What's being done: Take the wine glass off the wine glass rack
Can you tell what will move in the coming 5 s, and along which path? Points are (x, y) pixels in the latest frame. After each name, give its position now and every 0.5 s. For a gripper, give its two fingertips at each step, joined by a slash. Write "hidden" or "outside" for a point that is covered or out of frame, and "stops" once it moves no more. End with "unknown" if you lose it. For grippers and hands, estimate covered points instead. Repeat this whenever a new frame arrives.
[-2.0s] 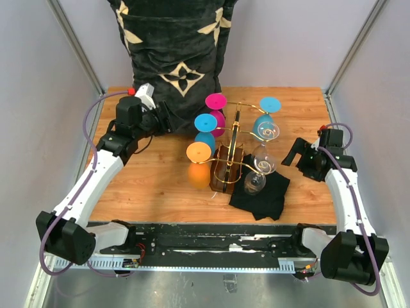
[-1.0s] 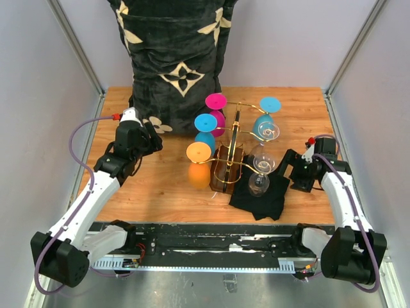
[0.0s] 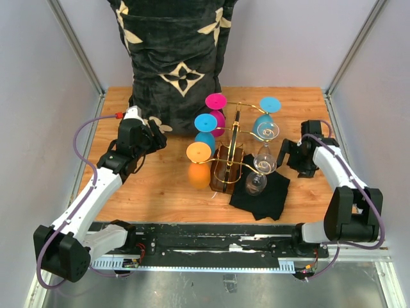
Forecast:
black cloth: (260, 189) (261, 188) (273, 184) (298, 172) (298, 170) (331, 159) stops
robot's left gripper: (150, 142)/(165, 137) (151, 142)/(165, 137) (148, 142)/(164, 137) (143, 139)/(160, 135) (145, 140)/(161, 136) (139, 138)/(157, 134) (141, 129)/(159, 123) stops
robot's right gripper: (277, 168)/(298, 176) (266, 186)/(287, 191) (278, 182)/(301, 185) (287, 164)/(310, 170) (278, 186)/(301, 191) (321, 166)/(342, 177) (296, 113)/(319, 122) (277, 98)/(283, 104) (274, 98)/(278, 101) (278, 96)/(282, 100) (275, 105)/(276, 106)

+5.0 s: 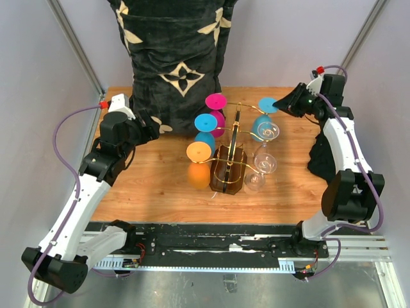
light blue wine glass: (265, 119) (272, 114) (280, 118) (265, 116) (275, 99) (293, 83) (319, 100) (321, 106) (317, 105) (305, 102) (309, 105)
pink wine glass: (216, 114) (216, 114) (223, 111) (221, 110) (231, 114) (244, 118) (259, 122) (271, 129) (266, 127) (254, 121) (254, 121)
robot's left gripper: (139, 129)/(158, 123) (139, 129)/(158, 124) (138, 130)/(157, 124) (139, 130)/(158, 125) (138, 130)/(157, 125) (136, 130)/(156, 125) (139, 132)/(158, 127) (139, 134)/(159, 129) stops
robot's right gripper: (275, 105)/(276, 106) (275, 100)/(276, 100) (284, 102)/(285, 103) (267, 100)/(268, 101) (270, 93)/(271, 94) (291, 71)/(292, 71) (308, 98)/(309, 98) (296, 115)/(296, 115) (297, 118)/(298, 117) (290, 122)/(295, 117) (289, 123)/(295, 118)

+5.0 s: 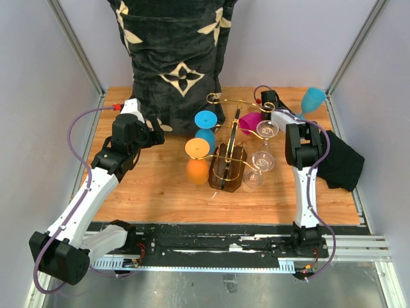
pink wine glass: (254, 121) (254, 121) (255, 121) (255, 121) (255, 121) (255, 121) (254, 119) (253, 117) (257, 116) (288, 73) (295, 52)
robot's right gripper: (289, 123)/(295, 118) (283, 126)/(290, 120) (276, 126)/(288, 121) (275, 128)/(287, 125) (268, 121)/(280, 124) (262, 107)/(272, 111) (258, 109)/(267, 116) (260, 108)/(263, 110) (259, 109)/(260, 109) (293, 57)/(294, 58) (307, 28)/(308, 28)

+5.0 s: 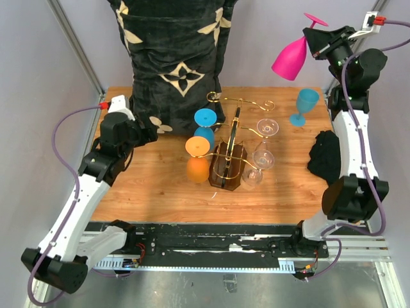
pink wine glass: (294, 52) (227, 105) (192, 126) (185, 138) (186, 137) (187, 130) (159, 99) (136, 99) (135, 133) (140, 140) (143, 150)
robot's left gripper: (135, 131)/(155, 126) (131, 114)/(151, 118) (145, 104)/(163, 121) (145, 94)/(160, 108) (159, 106)/(159, 106) (157, 100)/(157, 100) (118, 85)/(119, 85) (101, 106)/(101, 106) (119, 150)/(119, 150) (128, 156)/(128, 156) (135, 168)/(135, 168)
robot's right gripper: (306, 28)/(306, 28) (211, 84)/(212, 84) (177, 109)/(177, 109) (165, 122)/(165, 122) (164, 120)/(165, 121) (166, 118)/(167, 118) (194, 104)/(197, 104) (220, 99)/(224, 99) (227, 102)/(232, 100) stops

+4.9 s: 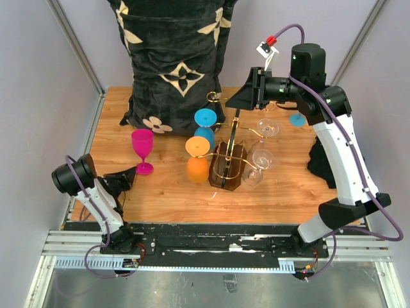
pink wine glass: (143, 149) (144, 157) (140, 157) stops
bright blue wine glass: (204, 130) (204, 130) (204, 130) (204, 130) (204, 130) (204, 130) (210, 122) (206, 126) (206, 128) (207, 129) (200, 132)
orange wine glass: (197, 159) (197, 159) (197, 159) (197, 159) (197, 159) (197, 159) (197, 160) (198, 163) (202, 167) stops
robot's left gripper: (135, 167)/(135, 167) (138, 173)/(137, 168) (135, 172)/(134, 165) (120, 163)/(118, 156) (104, 153)/(106, 145) (106, 136)/(110, 129) (123, 123)/(129, 118) (130, 124)/(135, 119) (135, 120)/(140, 115) stops
robot's right gripper: (226, 103)/(231, 102) (225, 104)/(230, 103) (231, 106)/(237, 105) (225, 108)/(231, 108) (215, 106)/(221, 106) (209, 116)/(213, 116) (209, 116)/(209, 116) (205, 119)/(206, 119) (207, 123)/(207, 123) (210, 122)/(210, 122) (196, 125)/(196, 125)

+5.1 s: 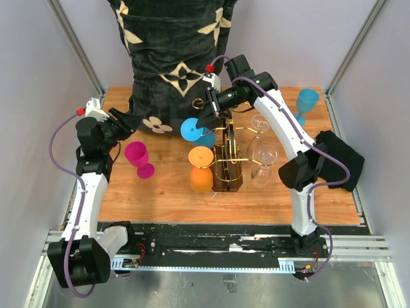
bright blue wine glass: (198, 133) (209, 129) (209, 116) (211, 103) (283, 83) (336, 82) (323, 86) (301, 84) (287, 88) (279, 97) (279, 98)
robot's left gripper: (135, 120)/(141, 116) (135, 120)/(141, 116) (135, 120)/(141, 116) (136, 120)/(142, 116) (136, 121)/(142, 117) (138, 121)/(144, 117) (140, 121)/(146, 117) (141, 122)/(146, 119) (141, 124)/(147, 120) (142, 124)/(148, 121) (143, 129)/(148, 125)
robot's right gripper: (197, 127)/(197, 127) (209, 124)/(210, 124) (211, 112)/(211, 112) (215, 101)/(215, 101) (264, 91)/(265, 91) (312, 99)/(313, 99) (303, 105)/(304, 105) (287, 105)/(287, 105) (277, 109)/(277, 109) (270, 118)/(270, 117) (271, 116)/(272, 115)

